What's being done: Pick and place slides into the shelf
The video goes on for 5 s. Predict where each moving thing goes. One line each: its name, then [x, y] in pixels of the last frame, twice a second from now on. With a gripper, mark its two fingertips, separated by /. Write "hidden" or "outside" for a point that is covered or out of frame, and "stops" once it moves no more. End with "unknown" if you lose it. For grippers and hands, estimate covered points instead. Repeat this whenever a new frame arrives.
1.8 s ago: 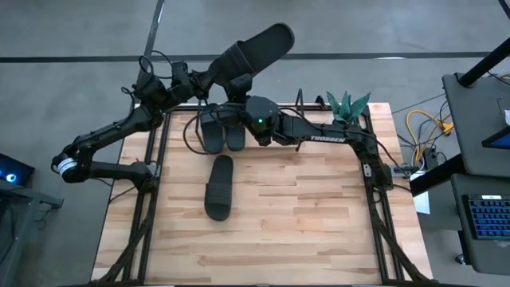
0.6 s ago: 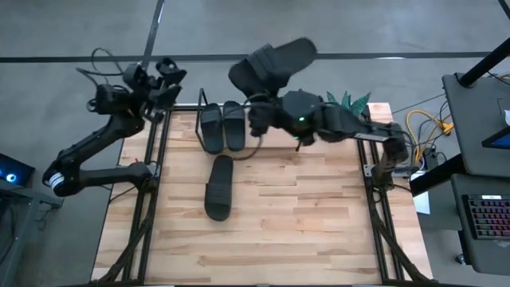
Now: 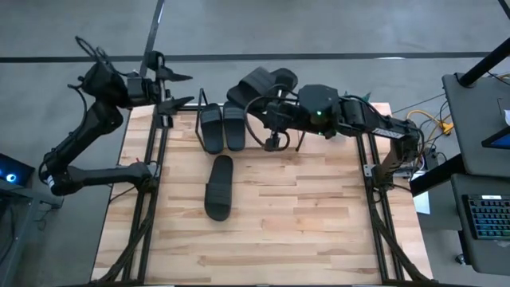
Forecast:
black slide sandal: [261, 89] [257, 96] [256, 98] [256, 99] [256, 92] [255, 87] [253, 86] [253, 86] [253, 86] [261, 86] [273, 88]
robot's left gripper: [191, 79]/[192, 97] [217, 95]/[215, 111] [227, 97]/[225, 114] [237, 103]/[234, 117] [236, 105]/[236, 107] [243, 95]/[243, 97] [250, 96]/[251, 97] [254, 100]/[254, 101] [254, 102]/[254, 103] [253, 100]/[253, 105] [243, 111]/[243, 118]
robot's right gripper: [247, 106]/[248, 105] [245, 113]/[246, 112] [245, 115]/[245, 114] [245, 116]/[245, 115] [245, 114]/[246, 110] [258, 113]/[262, 98] [263, 114]/[265, 100] [263, 108]/[265, 95] [258, 107]/[259, 98] [261, 101]/[261, 99] [270, 101]/[270, 101]

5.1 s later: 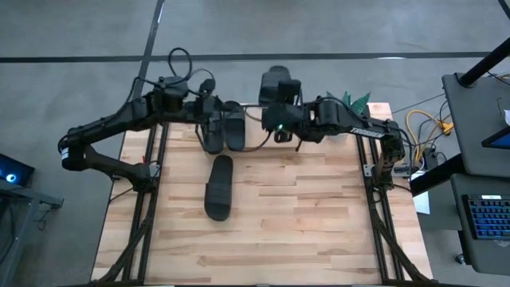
black slide sandal: [275, 88] [277, 113] [277, 116] [282, 127] [284, 132] [285, 136] [285, 138] [285, 138] [284, 137] stops
robot's left gripper: [239, 112]/[239, 122] [208, 106]/[209, 119] [195, 104]/[196, 117] [205, 107]/[206, 119] [211, 109]/[212, 120] stops
robot's right gripper: [273, 104]/[274, 103] [276, 121]/[276, 120] [277, 130]/[277, 129] [283, 142]/[283, 141] [283, 149]/[283, 147] [288, 163]/[288, 159] [286, 160]/[288, 152] [287, 154]/[287, 147] [289, 149]/[289, 142] [287, 145]/[287, 141] [288, 137]/[288, 137]

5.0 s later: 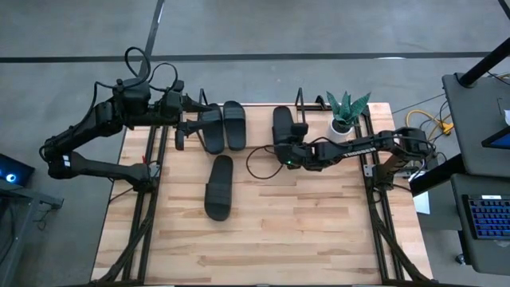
robot's left gripper: [212, 110]/[212, 122] [212, 110]/[212, 122] [213, 111]/[214, 122] [212, 111]/[213, 123] [213, 112]/[213, 123] [213, 119]/[213, 131] [212, 168]/[209, 175] [216, 183]/[212, 189] [222, 184]/[219, 190] [221, 187]/[218, 192] [218, 191]/[217, 193]
robot's right gripper: [288, 137]/[288, 137] [289, 129]/[289, 128] [287, 127]/[287, 127] [288, 139]/[288, 138] [290, 141]/[292, 136] [291, 132]/[297, 125] [288, 130]/[295, 122] [284, 136]/[290, 129] [281, 139]/[287, 131] stops

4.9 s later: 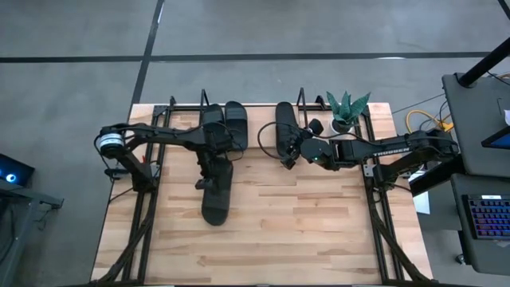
black slide sandal: [218, 192] [218, 193] [214, 191] [225, 182] [236, 173] [242, 169] [249, 166] [253, 162] [257, 159] [261, 156] [260, 145]
robot's left gripper: [218, 190]/[217, 193] [218, 192]/[217, 194] [212, 192]/[212, 192] [226, 180]/[226, 180] [233, 168]/[233, 168] [239, 163]/[239, 163] [246, 158]/[246, 158] [247, 157]/[247, 157] [257, 147]/[255, 148] [256, 127]/[249, 129] [222, 92]/[213, 101]
robot's right gripper: [281, 138]/[287, 131] [282, 137]/[286, 132] [277, 139]/[281, 133] [269, 158]/[273, 147] [261, 193]/[260, 183] [262, 205]/[258, 196] [261, 195]/[258, 186] [261, 182]/[261, 180] [264, 177]/[264, 176] [268, 174]/[268, 172] [264, 159]/[265, 157]

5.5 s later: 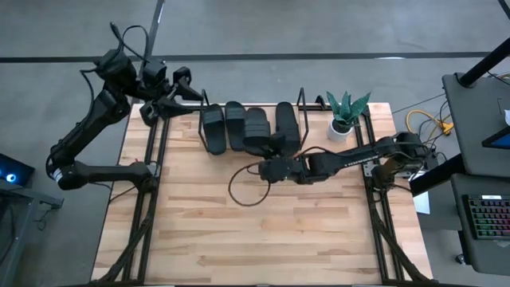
black slide sandal: [257, 132] [260, 134] [261, 131] [263, 132] [260, 128] [258, 124] [257, 122] [258, 125] [260, 129] stops
robot's left gripper: [202, 100]/[192, 111] [204, 106]/[196, 117] [211, 107]/[203, 116] [212, 107]/[204, 116] [212, 107]/[204, 116] [212, 109]/[204, 118] [212, 110]/[204, 119] stops
robot's right gripper: [260, 148]/[260, 146] [264, 147]/[264, 146] [265, 143]/[265, 142] [266, 154]/[266, 149] [264, 157]/[266, 150] [262, 150]/[262, 145] [255, 133]/[255, 131] [261, 137]/[262, 136] [262, 151]/[265, 140] [261, 150]/[263, 138] [266, 148]/[265, 136]

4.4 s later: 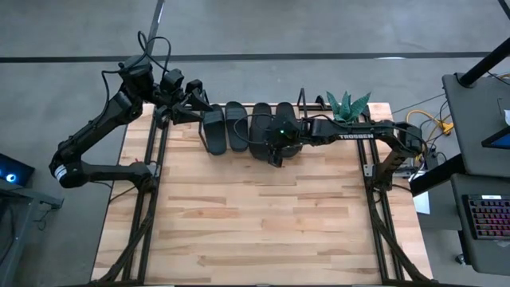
robot's right gripper: [261, 151]/[264, 139] [264, 148]/[264, 136] [268, 147]/[268, 135] [269, 147]/[268, 136] [266, 146]/[264, 135] [261, 148]/[259, 138] [257, 140]/[257, 130] [261, 134]/[261, 134] [261, 127]/[262, 127] [263, 130]/[263, 129] [260, 137]/[261, 131]

